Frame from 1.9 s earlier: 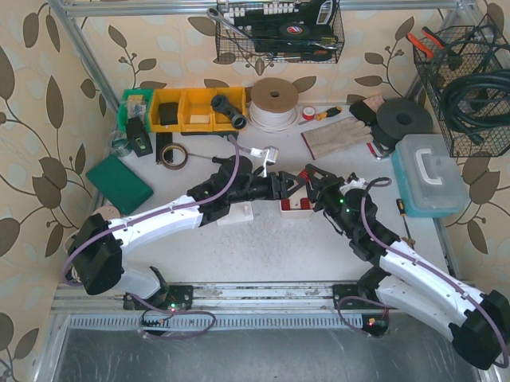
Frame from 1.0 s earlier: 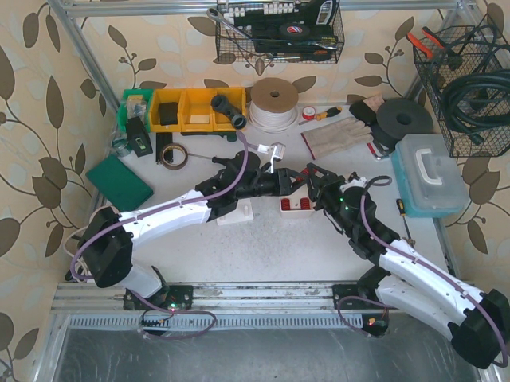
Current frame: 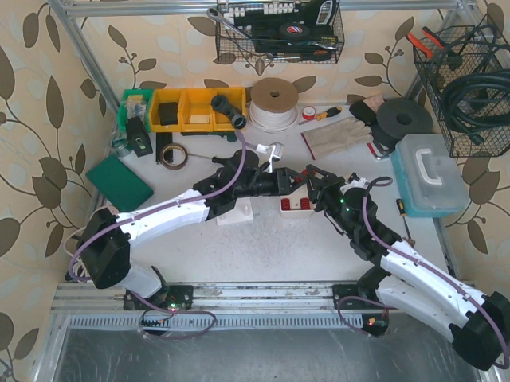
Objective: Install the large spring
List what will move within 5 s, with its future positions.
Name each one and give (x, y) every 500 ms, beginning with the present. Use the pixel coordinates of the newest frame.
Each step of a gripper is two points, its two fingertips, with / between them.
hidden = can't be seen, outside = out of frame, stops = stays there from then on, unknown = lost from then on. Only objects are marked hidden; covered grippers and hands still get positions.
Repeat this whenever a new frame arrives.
red coil spring: (303, 176) (306, 179) (304, 177) (305, 177) (305, 176) (305, 177) (278, 176) (240, 185) hidden hidden hidden
robot's left gripper: (298, 178)/(306, 177) (298, 174)/(307, 173) (299, 179)/(309, 177) (301, 182)/(311, 180) (304, 179)/(310, 177) (302, 180)/(309, 179) (270, 178)/(278, 178) (230, 188)/(240, 190) (217, 195)/(228, 197) (217, 190)/(227, 193) (221, 182)/(231, 185)
robot's right gripper: (308, 168)/(307, 174) (308, 169)/(307, 175) (310, 169)/(308, 175) (312, 168)/(310, 174) (312, 168)/(310, 174) (312, 166)/(309, 178) (298, 152)/(311, 168) (279, 176)/(301, 182) (278, 184)/(303, 187) stops

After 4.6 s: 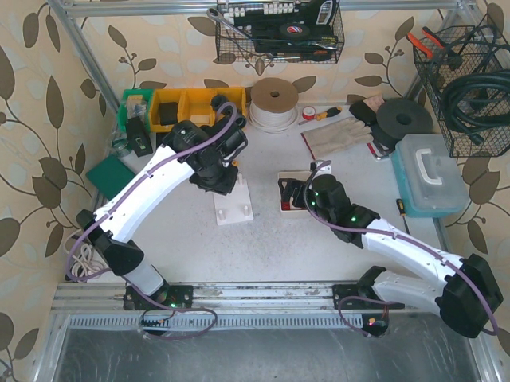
red coil spring: hidden hidden hidden (226, 182) (229, 176) (233, 169) (236, 171) (236, 171) (238, 172) stops
robot's left gripper: (216, 187)/(227, 190) (222, 181)/(233, 184) (223, 174)/(234, 177) (218, 192)/(228, 195) (226, 177)/(236, 180) (229, 170)/(239, 171) (235, 172)/(244, 173) (233, 171)/(242, 172) (234, 173)/(244, 174) stops

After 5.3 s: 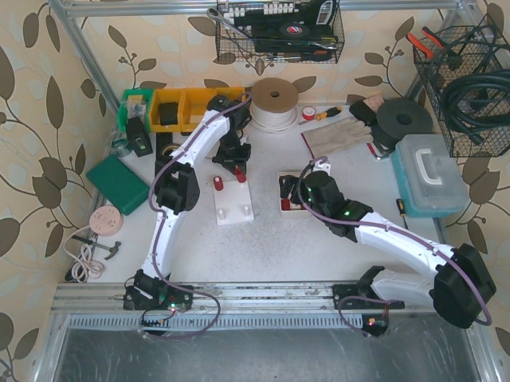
red coil spring: (285, 205) (285, 205) (285, 205) (285, 205) (285, 205) (290, 204) (295, 199) (291, 201) stops
robot's left gripper: (237, 175)/(245, 175) (236, 176)/(249, 176) (232, 166)/(250, 166) (215, 195)/(233, 195) (221, 179)/(237, 179) stops
robot's right gripper: (281, 179)/(308, 184) (282, 178)/(308, 184) (286, 181)/(313, 187) (304, 177)/(328, 186) (304, 187)/(322, 191) (312, 191)/(313, 190) (304, 182)/(310, 179) (290, 171)/(301, 168) (284, 194)/(293, 192) (283, 204)/(296, 201) (287, 207)/(297, 205)

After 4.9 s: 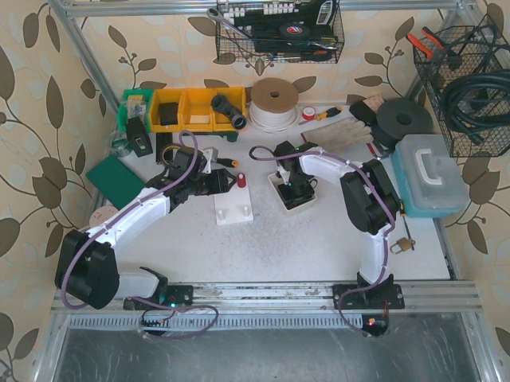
red coil spring: (289, 203) (291, 195) (292, 183) (294, 164) (302, 154) (309, 156) (310, 158) stops
robot's left gripper: (221, 182)/(235, 179) (221, 182)/(235, 179) (221, 182)/(235, 179) (226, 180)/(241, 176) (253, 168)/(262, 162) (274, 169)/(284, 163) (287, 168)/(299, 164) (296, 170)/(311, 170) (302, 167)/(316, 168) (309, 160)/(320, 161) (307, 160)/(319, 161)
robot's right gripper: (286, 208)/(298, 205) (289, 204)/(296, 202) (287, 182)/(294, 181) (292, 158)/(298, 160) (298, 150)/(302, 154) (307, 150)/(309, 157) (310, 152)/(309, 159) (313, 151)/(311, 158) stops

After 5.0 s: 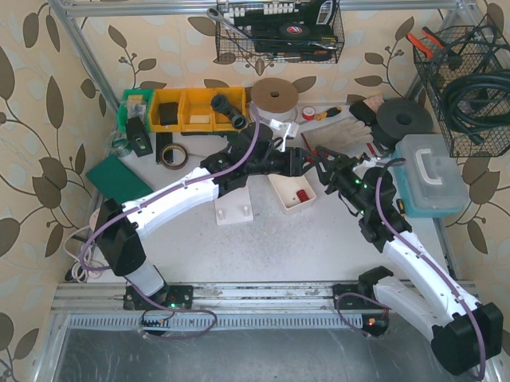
red coil spring: (313, 157) (311, 158) (309, 159) (309, 161) (301, 162) (266, 168) hidden (221, 205) (219, 206) stops
robot's left gripper: (307, 160)/(319, 161) (308, 159)/(317, 160) (306, 159)/(316, 160) (308, 161)/(315, 161) (299, 163)/(306, 163) (260, 173)/(269, 174) (212, 197)/(223, 198) (214, 206)/(224, 209) (211, 206)/(221, 208) (210, 209)/(220, 211) (210, 211)/(220, 212)
robot's right gripper: (317, 149)/(315, 156) (315, 149)/(312, 155) (314, 150)/(312, 156) (314, 151)/(311, 158) (314, 152)/(311, 168) (297, 167)/(308, 177) (278, 188)/(296, 190) (282, 187)/(303, 189) (285, 186)/(311, 191) stops

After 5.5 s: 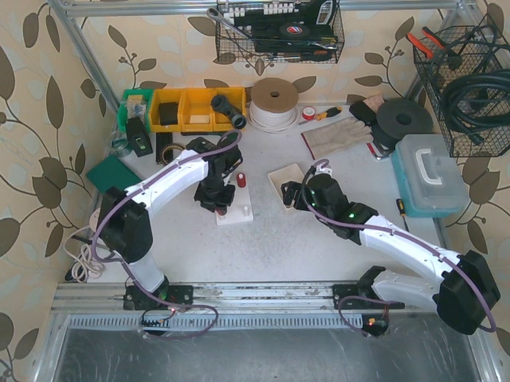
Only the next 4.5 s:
robot's left gripper: (215, 211)/(225, 213) (216, 211)/(225, 213) (213, 210)/(222, 212) (214, 211)/(223, 213) (216, 213)/(225, 215) (216, 214)/(226, 216) (215, 214)/(228, 216) (213, 210)/(231, 213) (215, 214)/(233, 214) (228, 211)/(243, 211)
robot's right gripper: (283, 186)/(310, 191) (283, 186)/(309, 191) (283, 186)/(309, 191) (283, 186)/(309, 191) (283, 186)/(309, 191) (283, 186)/(309, 191) (283, 186)/(309, 191) (284, 186)/(310, 192) (286, 191)/(313, 197) (283, 178)/(308, 181)

